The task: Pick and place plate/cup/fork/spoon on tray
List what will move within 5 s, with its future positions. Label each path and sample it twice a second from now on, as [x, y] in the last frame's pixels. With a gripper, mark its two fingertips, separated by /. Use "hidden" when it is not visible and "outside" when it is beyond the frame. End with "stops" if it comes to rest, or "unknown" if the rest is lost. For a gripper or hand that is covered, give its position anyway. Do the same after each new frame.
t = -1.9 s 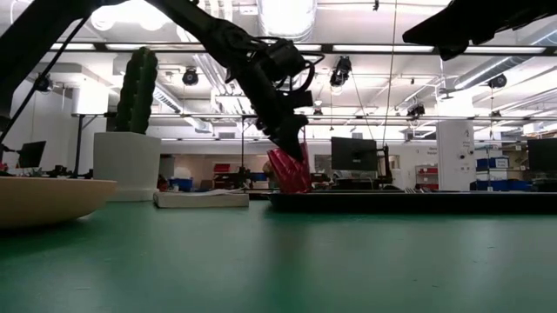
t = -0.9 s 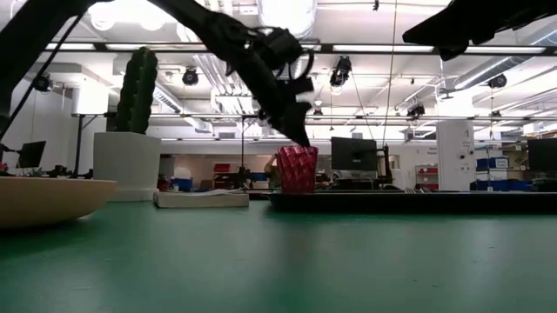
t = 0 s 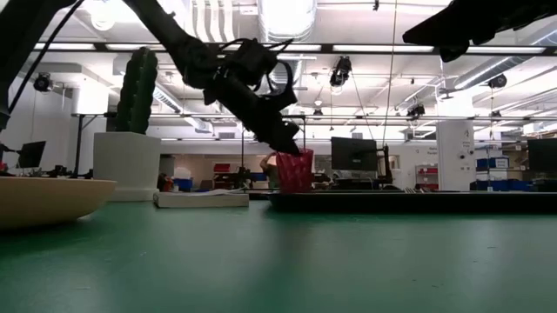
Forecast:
beige plate: [26, 201] [26, 201] [26, 201] [26, 201] [26, 201] [32, 201] [67, 189] [125, 125] [250, 65] [337, 79] [345, 134]
left gripper: [300, 155]/[295, 154] [275, 130]/[268, 128] [224, 109]/[219, 107] [90, 118]/[96, 116] [53, 172]/[62, 170] [58, 192]/[66, 187] [58, 189]/[65, 179] [93, 83]/[99, 78] [192, 17]/[195, 13] [297, 69]/[297, 63] [326, 133]/[324, 129]
right gripper: [403, 38]/[406, 36] [403, 39]/[406, 36] [403, 37]/[405, 35] [401, 28]/[403, 25] [399, 16]/[401, 14] [399, 16]/[401, 13] [399, 16]/[401, 13] [400, 23]/[403, 20] [410, 27]/[412, 24] [419, 16]/[422, 12] outside

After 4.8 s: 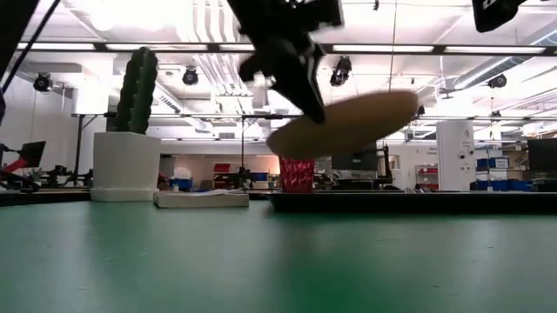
beige plate: [343, 124] [349, 149] [354, 173] [349, 177] [344, 181] [344, 184] [344, 188] stops
left gripper: [320, 122]/[319, 117] [334, 150]/[332, 145] [348, 177]/[345, 173] [347, 183]/[343, 178] [346, 187]/[343, 183] [348, 188]/[344, 183] [350, 187]/[343, 182] [351, 140]/[342, 136] [308, 56]/[302, 51] [244, 25]/[239, 19] [205, 41]/[200, 35]
right gripper: outside outside outside outside outside outside outside outside outside [418, 11]/[421, 9] [398, 28]/[401, 25]

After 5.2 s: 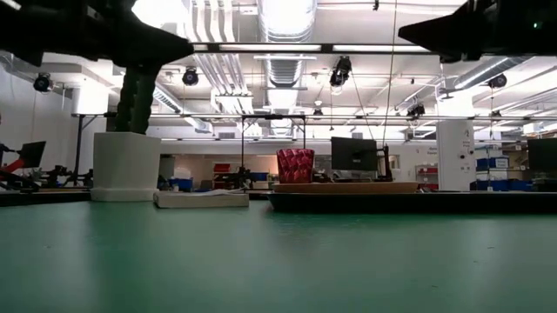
left gripper: [193, 50]/[189, 44] [171, 66]/[165, 60] [160, 60]/[156, 54] [159, 61]/[155, 54] [160, 68]/[156, 59] [162, 78]/[157, 70] [164, 76]/[159, 69] [167, 73]/[163, 65] [171, 98]/[167, 93] [171, 127]/[167, 123] [166, 156]/[165, 152]
right gripper: [399, 34]/[401, 30] [413, 36]/[415, 32] [421, 41]/[424, 37] [411, 48]/[414, 45] [431, 29]/[434, 26] [437, 41]/[440, 38] [437, 54]/[440, 51] stops

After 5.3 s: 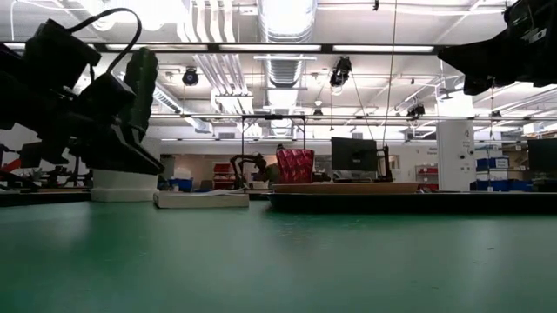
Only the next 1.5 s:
left gripper: [160, 173]/[164, 168] [149, 194]/[158, 188] [142, 209]/[151, 202] [142, 209]/[151, 202]

